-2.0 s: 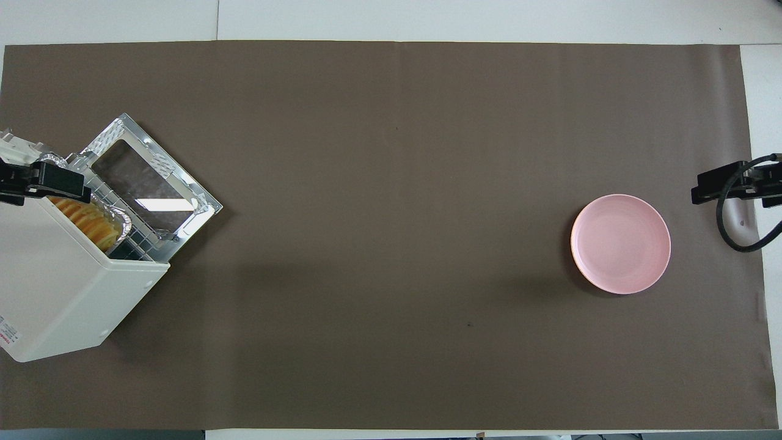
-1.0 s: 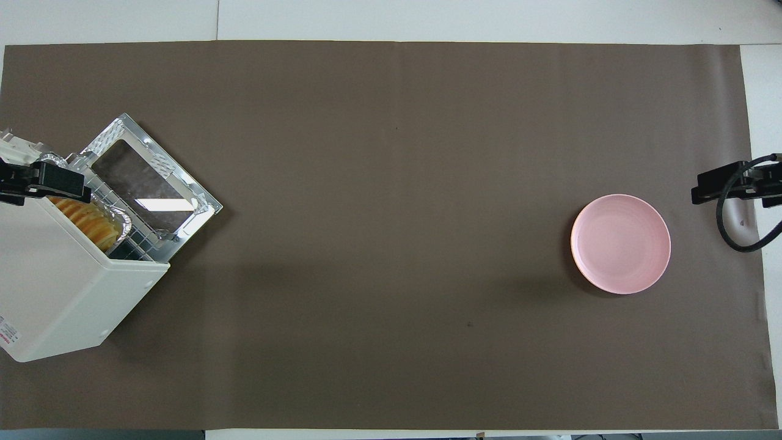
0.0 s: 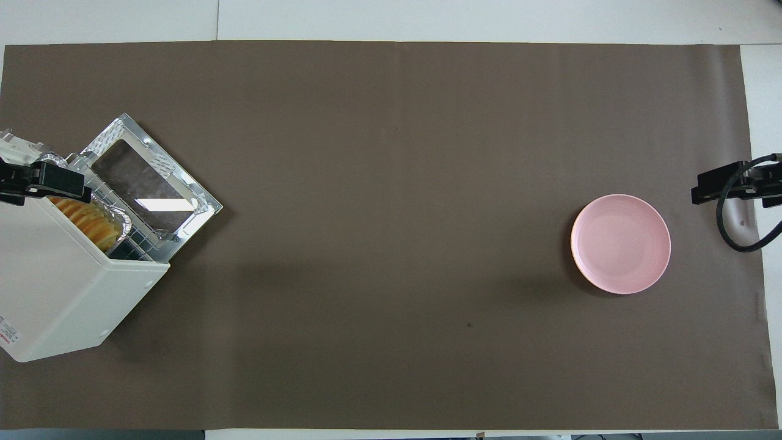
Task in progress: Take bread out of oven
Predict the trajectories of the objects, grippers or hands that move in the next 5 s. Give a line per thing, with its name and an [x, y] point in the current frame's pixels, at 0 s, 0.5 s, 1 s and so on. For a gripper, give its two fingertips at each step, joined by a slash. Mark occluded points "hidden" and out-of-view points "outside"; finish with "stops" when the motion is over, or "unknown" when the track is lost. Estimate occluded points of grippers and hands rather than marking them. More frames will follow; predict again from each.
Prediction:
robot's left gripper: [82, 194]/[19, 197] [82, 194]/[18, 197] [83, 191]/[19, 199] [86, 178]/[23, 185] [110, 141]/[49, 156] [130, 133]/[73, 156] [134, 134]/[87, 163] [138, 157]/[96, 186] [137, 165]/[95, 194] stops
robot's right gripper: [765, 199]/[698, 196] [765, 199]/[698, 196] [765, 199]/[698, 196] [765, 199]/[698, 196] [764, 198]/[697, 196] [756, 190]/[691, 197] [749, 193]/[686, 205] [736, 192]/[674, 205] stops

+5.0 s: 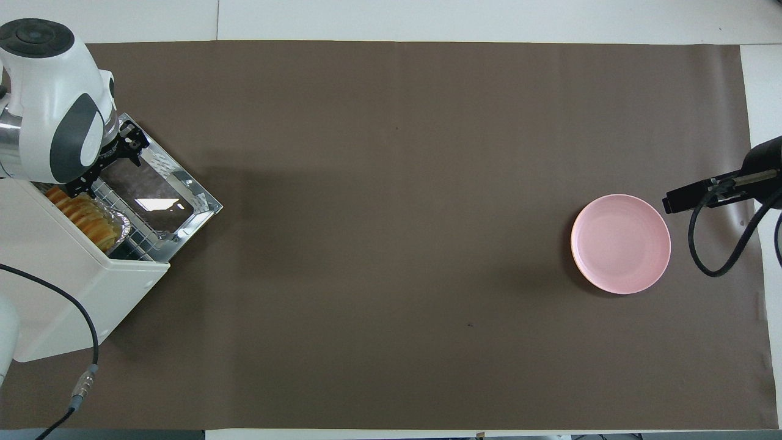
aluminium foil tray: [76, 208] [76, 208] [76, 208] [76, 208] [84, 207] [92, 205] [98, 203] [146, 186] [214, 175] [275, 162] [319, 149]
golden ridged bread roll: [81, 216] [81, 216] [81, 216] [81, 216] [88, 215] [94, 214] [101, 211] [153, 190] [224, 178] [284, 165] [329, 154]
robot's left gripper: [132, 162]/[90, 191] [123, 167]/[81, 198] [127, 173]/[86, 203] [125, 176]/[93, 201] [121, 183]/[102, 198] [112, 194]/[111, 195] [117, 191]/[117, 192] [171, 163]/[171, 163] [242, 147]/[241, 147] [297, 139]/[296, 140] [359, 134]/[358, 134]
robot's right gripper: [730, 192]/[669, 205] [730, 191]/[669, 205] [730, 191]/[669, 205] [730, 191]/[669, 205] [730, 191]/[669, 205] [730, 192]/[670, 205] [731, 192]/[671, 205] [733, 192]/[672, 205] [767, 196]/[706, 204] outside/[727, 208] [776, 192]/[714, 195]

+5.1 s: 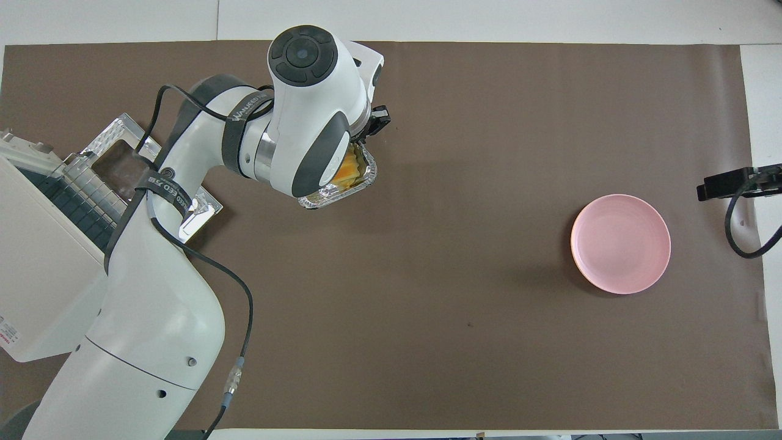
aluminium foil tray: [328, 147] [349, 158] [369, 183] [369, 195] [373, 204] stops
golden ridged bread roll: [337, 152] hidden [375, 186] [376, 199] [379, 209] stops
robot's left gripper: [360, 136]/[359, 137] [387, 163]/[386, 163] [403, 190]/[403, 190] [404, 203]/[403, 203] [411, 209]/[404, 210] [430, 198]/[387, 201] [391, 151]/[344, 161] [265, 126]/[213, 143] [129, 128]/[71, 151] [84, 191]/[21, 207] [89, 193]/[26, 205]
robot's right gripper: [765, 188]/[703, 192] [735, 151]/[677, 157] [665, 106]/[611, 114] [644, 104]/[590, 111] [650, 105]/[596, 111] [639, 106]/[586, 113] [583, 111]/[531, 124] [504, 135]/[453, 147] [457, 157]/[411, 165] [451, 161]/[406, 163] [437, 175]/[395, 178]

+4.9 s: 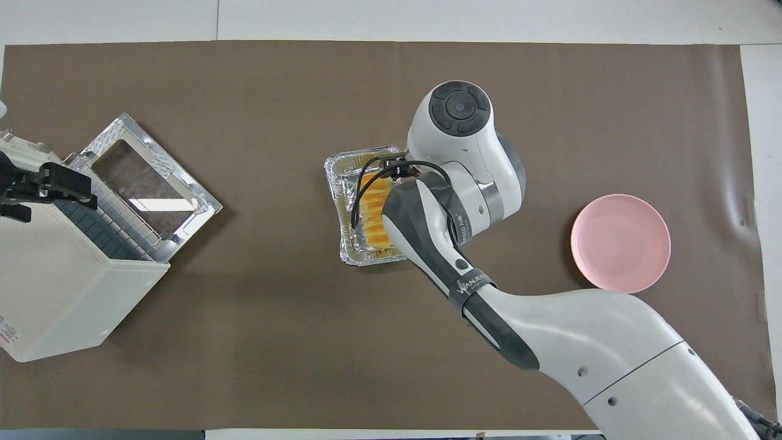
aluminium foil tray: [371, 205] [371, 205] [371, 205] [372, 205] [387, 202] [456, 175] [563, 149] [595, 126] [601, 110] [592, 111] [589, 114]
golden ridged bread roll: [376, 210] [376, 210] [376, 210] [377, 210] [392, 206] [461, 181] [561, 153] [592, 130] [597, 114] [587, 116] [584, 119]
robot's right gripper: [439, 172]/[396, 175] [434, 179]/[395, 181] [429, 185]/[392, 188] [421, 192]/[394, 194] [416, 189]/[415, 189] [487, 158]/[487, 158] [620, 130]/[620, 130] [651, 97]/[650, 97] [626, 88]/[626, 88] [617, 91]/[616, 91] [613, 95]/[612, 95]

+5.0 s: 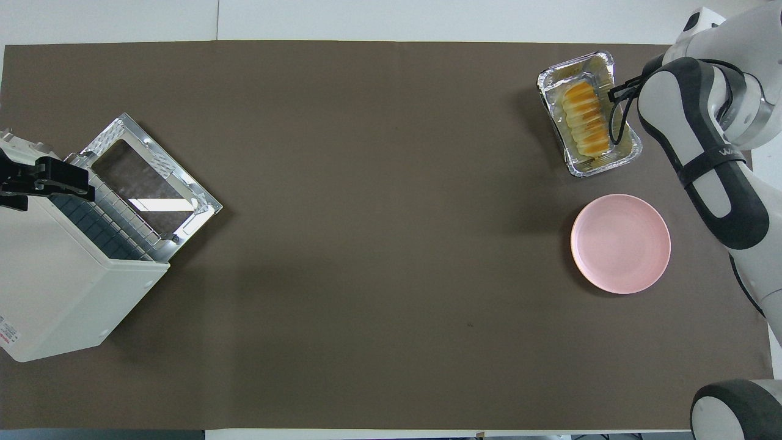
golden ridged bread roll: [584, 119] [583, 121] [583, 121] [583, 121] [583, 121] [585, 125] [600, 130] [625, 143] [639, 187] [636, 227] [633, 249]
robot's right gripper: [613, 95]/[612, 95] [621, 91]/[603, 98] [625, 80]/[587, 97] [604, 93]/[566, 109] [599, 104]/[564, 119] [586, 117]/[576, 121] [602, 121]/[593, 124] [628, 134]/[618, 137] [644, 178]/[634, 181] [643, 219]/[633, 222] [637, 240]/[628, 243]

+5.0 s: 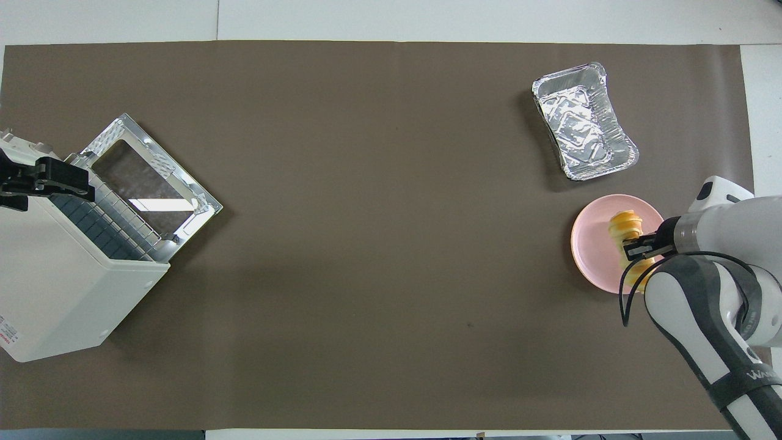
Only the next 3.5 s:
robot's right gripper: [637, 241]/[627, 244] [635, 239]/[625, 242] [635, 236]/[618, 242] [653, 229]/[612, 241] [680, 202]/[633, 215] [722, 184]/[668, 197] [746, 206]/[687, 215] [781, 196]/[716, 204]

